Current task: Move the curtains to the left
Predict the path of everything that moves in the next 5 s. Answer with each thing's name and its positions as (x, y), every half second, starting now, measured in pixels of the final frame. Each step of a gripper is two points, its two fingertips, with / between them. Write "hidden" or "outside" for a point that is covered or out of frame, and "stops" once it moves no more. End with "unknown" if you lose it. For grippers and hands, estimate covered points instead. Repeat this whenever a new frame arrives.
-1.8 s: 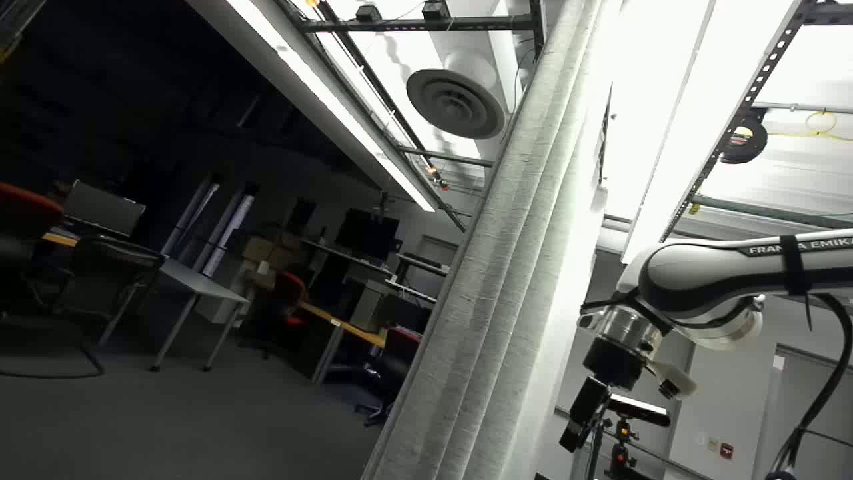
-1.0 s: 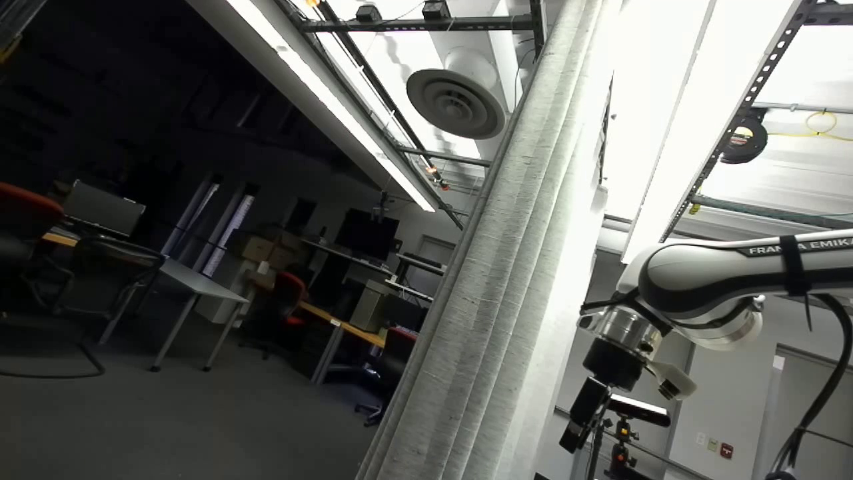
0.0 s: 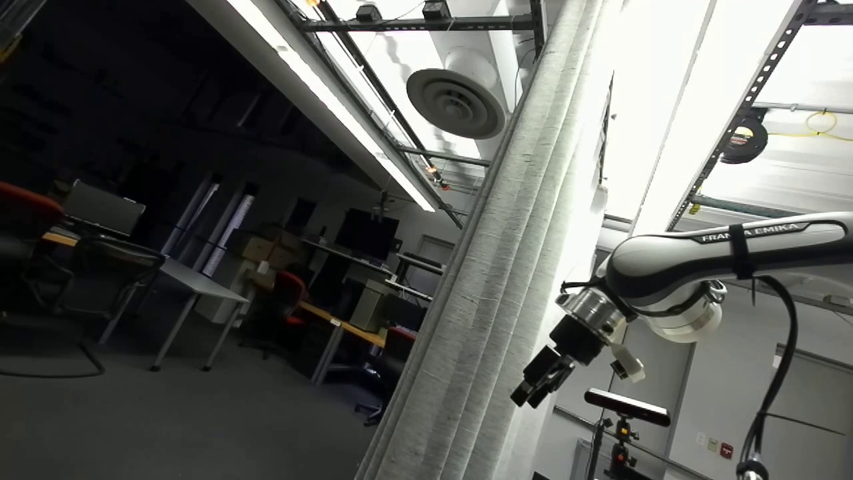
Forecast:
grey fabric curtain: (516, 256) (516, 256) (516, 256) (512, 256) (508, 256) (500, 256) (493, 256) (487, 255) (471, 253) (418, 251) (366, 246)
gripper: (531, 405)/(516, 404) (531, 407)/(517, 406) (520, 399)/(505, 397) (493, 365)/(475, 360) (483, 312)/(465, 301) (482, 247)/(465, 230) (474, 224)/(463, 212) (459, 218)/(458, 217) (423, 185)/(422, 184) (380, 88)/(379, 86) (340, 22)/(338, 19)

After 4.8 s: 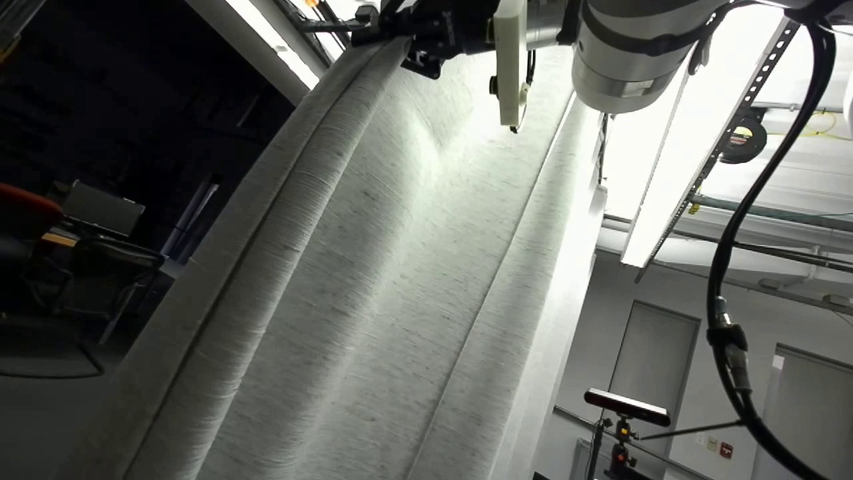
grey fabric curtain: (382, 249) (342, 242) (301, 234) (294, 233) stops
gripper: (354, 44)/(353, 41) outside outside outside outside stops

